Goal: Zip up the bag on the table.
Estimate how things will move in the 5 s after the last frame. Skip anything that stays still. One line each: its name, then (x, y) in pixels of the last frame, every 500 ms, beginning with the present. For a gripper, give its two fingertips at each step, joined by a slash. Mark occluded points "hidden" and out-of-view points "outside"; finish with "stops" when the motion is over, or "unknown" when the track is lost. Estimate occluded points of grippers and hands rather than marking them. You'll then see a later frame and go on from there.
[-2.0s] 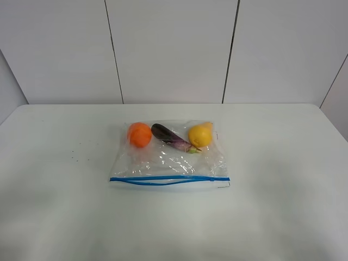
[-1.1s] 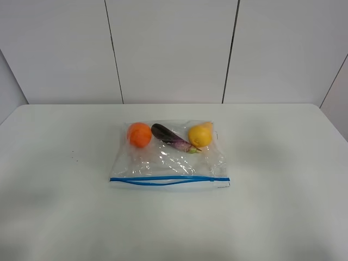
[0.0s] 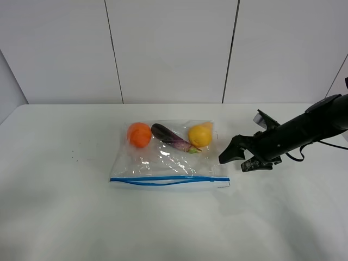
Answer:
clear zip bag with blue zipper: (170, 153) (170, 153) (170, 151) (170, 148) (170, 146) (169, 143) (169, 141) (169, 141) (169, 139) (168, 132) (168, 131)
orange: (139, 135) (139, 135) (141, 133) (142, 132) (144, 130) (144, 129) (145, 128) (145, 128) (145, 127) (146, 124) (146, 124)
left gripper: outside outside outside outside outside outside outside outside outside (52, 110)/(13, 137) (106, 122)/(80, 144)
right gripper: (220, 160)/(242, 168) (209, 167)/(226, 174) (212, 165)/(225, 171) (217, 163)/(224, 167) (221, 160)/(222, 164) (220, 157)/(221, 160) (219, 154)/(220, 157) (219, 154)/(220, 157) (218, 151)/(220, 154) (217, 143)/(219, 147) (217, 142)/(219, 145)

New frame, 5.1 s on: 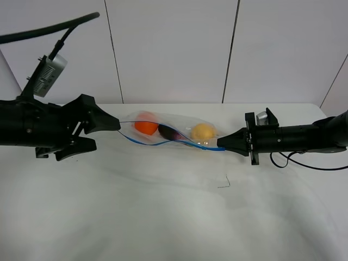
orange: (146, 123) (146, 123) hidden (146, 123) (146, 123) (146, 123) (146, 123) (146, 123) hidden (150, 120) (152, 118)
left gripper: (120, 125)/(96, 145) (178, 134)/(152, 155) (211, 140)/(188, 163) (215, 146)/(198, 169) (216, 144)/(204, 160) (213, 146)/(205, 157) (210, 148)/(206, 154) (209, 147)/(207, 151) (191, 134)/(189, 137) (166, 124)/(165, 127) (146, 120)/(145, 123)

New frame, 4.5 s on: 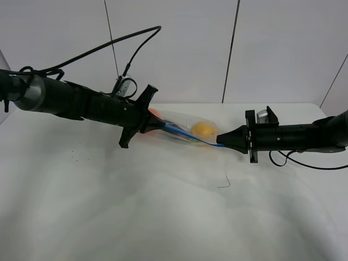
left gripper: (165, 123)/(164, 126) (145, 120)/(144, 123) (126, 117)/(124, 120) (118, 115)/(111, 126) (105, 113)/(91, 132) (83, 123)/(62, 130) (70, 138)/(43, 138) (54, 147)/(22, 147) (22, 186)/(4, 187) outside outside

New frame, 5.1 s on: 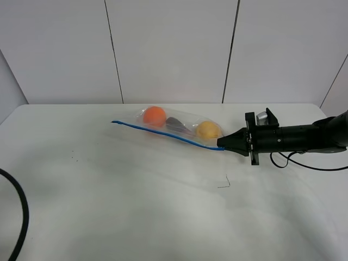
clear zip bag with blue zipper: (172, 127) (172, 127) (172, 127) (173, 149) stops
orange: (154, 117) (154, 117) (154, 117) (151, 124) stops
purple eggplant: (180, 128) (180, 128) (180, 128) (180, 137) stops
yellow pear: (208, 132) (208, 132) (208, 132) (207, 140) stops
right gripper: (217, 142)/(218, 145) (217, 142)/(218, 145) (217, 142)/(218, 145) (216, 137)/(229, 159) (264, 124)/(295, 128) (265, 124)/(297, 125) (271, 129)/(304, 128) (301, 196)/(337, 199) (332, 218)/(347, 222) outside outside

